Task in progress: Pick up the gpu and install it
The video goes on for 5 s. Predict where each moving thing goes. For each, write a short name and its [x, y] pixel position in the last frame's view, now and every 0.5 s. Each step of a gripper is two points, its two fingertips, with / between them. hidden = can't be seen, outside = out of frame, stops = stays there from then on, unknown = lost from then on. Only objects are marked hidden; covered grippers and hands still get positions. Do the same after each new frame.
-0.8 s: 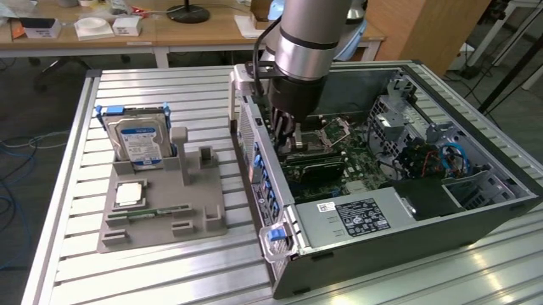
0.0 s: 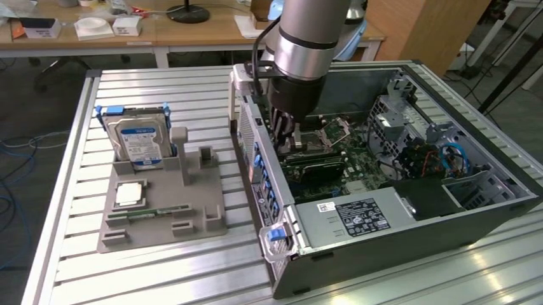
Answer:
gripper: [275, 158]/[275, 158] [276, 156]/[276, 156] [275, 155]/[275, 155] [274, 155]/[274, 155] [274, 153]/[274, 153] [275, 153]/[275, 153] [276, 155]/[276, 155] [281, 156]/[281, 156] [292, 157]/[292, 157] [303, 158]/[303, 159] [313, 160]/[313, 160]

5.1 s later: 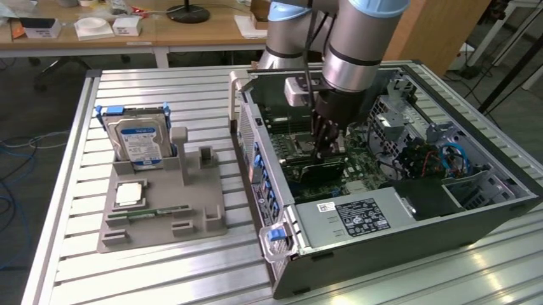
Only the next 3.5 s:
gripper: [315, 160]/[315, 160] [317, 161]/[317, 161] [316, 163]/[316, 163] [316, 163]/[316, 163] [319, 154]/[319, 154] [322, 146]/[322, 146] stops

